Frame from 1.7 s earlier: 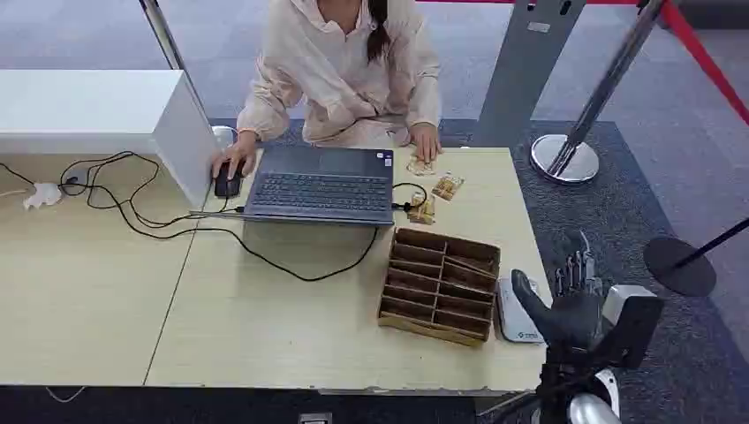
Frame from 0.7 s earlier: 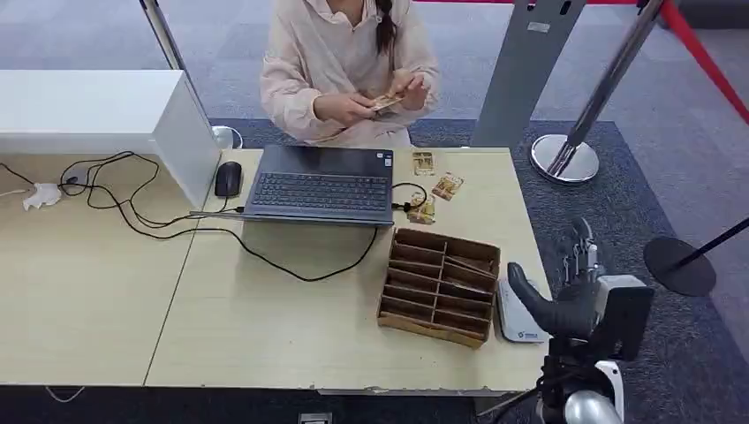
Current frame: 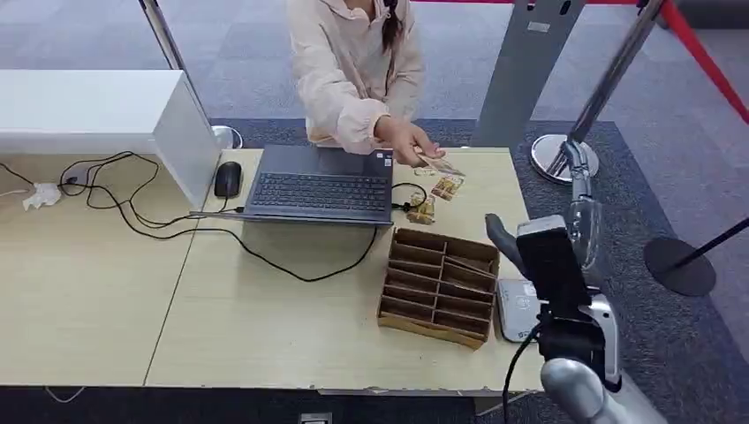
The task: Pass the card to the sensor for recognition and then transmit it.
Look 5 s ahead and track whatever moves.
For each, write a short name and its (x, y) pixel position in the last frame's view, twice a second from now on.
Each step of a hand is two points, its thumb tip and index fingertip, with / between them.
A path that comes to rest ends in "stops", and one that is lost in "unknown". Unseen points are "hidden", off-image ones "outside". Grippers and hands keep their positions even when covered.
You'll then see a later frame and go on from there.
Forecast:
gold printed card: (440, 164) (441, 168) (439, 168) (433, 175) (429, 183) (427, 182) (426, 182) (428, 180) (433, 177) (435, 185) (437, 193)
robot hand: (490, 217)/(568, 142) (462, 217)/(504, 128) (436, 207)/(465, 118) (422, 202)/(450, 120) (422, 204)/(442, 128) (429, 195)/(435, 155) (431, 188)/(430, 174) (435, 186)/(439, 164) (445, 186)/(456, 148) (441, 197)/(462, 138) (436, 209)/(469, 129)
human hand on the left: (435, 153)/(428, 164) (435, 157)/(427, 166) (431, 155)/(423, 166) (423, 162)/(417, 171) (419, 169)/(413, 177) (420, 173)/(412, 180) (421, 178)/(412, 185) (422, 176)/(416, 185) (424, 169)/(420, 180) (429, 174)/(420, 184) (433, 178)/(419, 188)

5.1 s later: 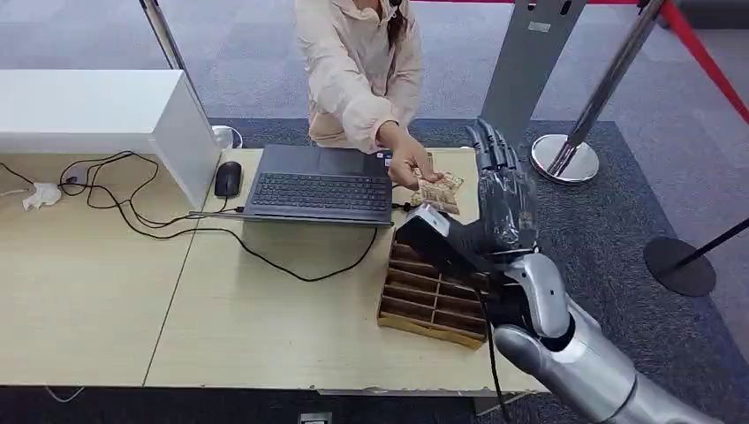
gold printed card: (438, 194) (433, 186) (441, 183) (450, 179) (526, 145) (537, 177) (528, 227) (521, 261) (520, 274) (519, 285) (523, 293)
robot hand: (435, 211)/(470, 128) (434, 193)/(435, 166) (435, 188)/(440, 171) (446, 182)/(449, 166) (521, 149)/(530, 131) (532, 180)/(542, 163) (522, 228)/(532, 213) (516, 261)/(526, 247) (515, 274)/(525, 260) (514, 285)/(525, 271) (517, 295)/(529, 280)
human hand on the left: (434, 179)/(419, 189) (426, 183)/(420, 192) (423, 181)/(417, 196) (378, 110)/(385, 129) (343, 120)/(341, 131) (341, 130)/(336, 140) (345, 134)/(341, 145) stops
human hand on the right: outside outside outside (370, 143)/(374, 149) (362, 140)/(366, 148) (357, 139)/(360, 148) (353, 138)/(355, 148) stops

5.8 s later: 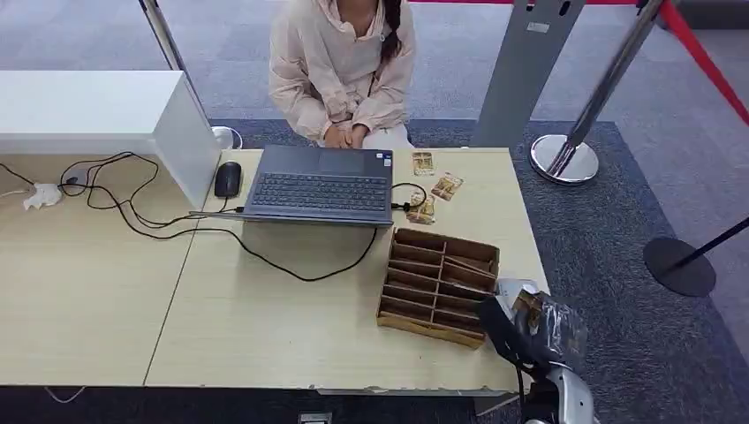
gold printed card: (529, 307) (530, 310) (532, 298) (526, 256) (520, 213) (504, 167) (486, 136) (465, 134) (443, 140) (432, 145) (429, 158)
robot hand: (522, 310)/(535, 295) (524, 312)/(537, 297) (528, 299)/(540, 286) (521, 256)/(537, 243) (514, 214)/(533, 201) (499, 169)/(517, 152) (480, 139)/(495, 119) (459, 137)/(469, 119) (434, 146)/(446, 123) (413, 158)/(431, 109) (424, 173)/(461, 115)
human hand on the left: (348, 137)/(345, 148) (348, 137)/(345, 148) (349, 136)/(347, 146) (352, 129)/(350, 141) (355, 123)/(354, 135) (381, 112)/(379, 126) (416, 116)/(414, 135) (448, 129)/(434, 145) (424, 141)/(422, 155) (416, 142)/(413, 156) (402, 135)/(398, 148)

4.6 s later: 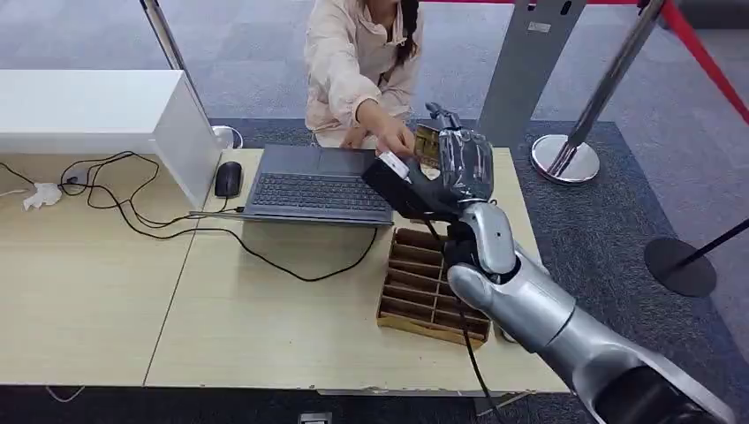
gold printed card: (429, 146) (429, 160) (429, 174) (429, 183) stops
robot hand: (408, 160)/(428, 107) (427, 176)/(470, 117) (446, 192)/(511, 127) (459, 207)/(536, 138) (463, 222)/(538, 149) (468, 237)/(539, 160) (470, 247)/(537, 171) (470, 255)/(534, 183) (473, 260)/(524, 191) (480, 259)/(508, 214) (485, 260)/(497, 232)
human hand on the left: (414, 142)/(411, 156) (399, 133)/(395, 146) (385, 125)/(378, 137) (369, 122)/(362, 134) (351, 129)/(344, 139) (333, 137)/(327, 145) (317, 131)/(312, 140) (302, 117)/(301, 126) (246, 172)/(231, 175) (244, 177)/(229, 180) (243, 179)/(229, 183)
human hand on the right: (344, 142)/(349, 149) (343, 142)/(347, 149) (341, 142)/(346, 149) (339, 141)/(344, 149) (336, 141)/(340, 148) (333, 140)/(336, 148) (331, 140)/(334, 148) stops

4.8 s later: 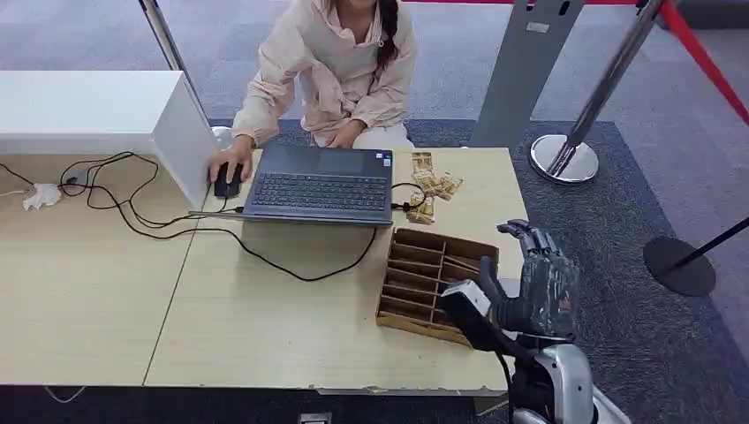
robot hand: (485, 259)/(499, 228) (486, 263)/(495, 238) (478, 269)/(489, 249) (450, 276)/(456, 257) (425, 283)/(430, 261) (434, 289)/(441, 254) (461, 292)/(468, 258) (467, 293)/(471, 262) (452, 287)/(455, 260) (449, 288)/(453, 261) (448, 292)/(454, 267)

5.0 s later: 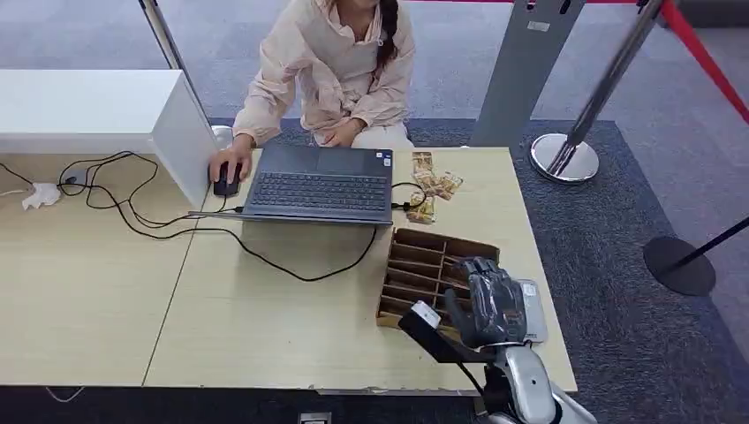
robot hand: (448, 292)/(454, 267) (447, 294)/(454, 269) (448, 297)/(455, 271) (450, 300)/(457, 273) (452, 303)/(460, 275) (454, 305)/(460, 275) (454, 305)/(459, 280) (456, 295)/(459, 282) (455, 296)/(458, 283) (454, 295)/(458, 282) (455, 290)/(458, 276)

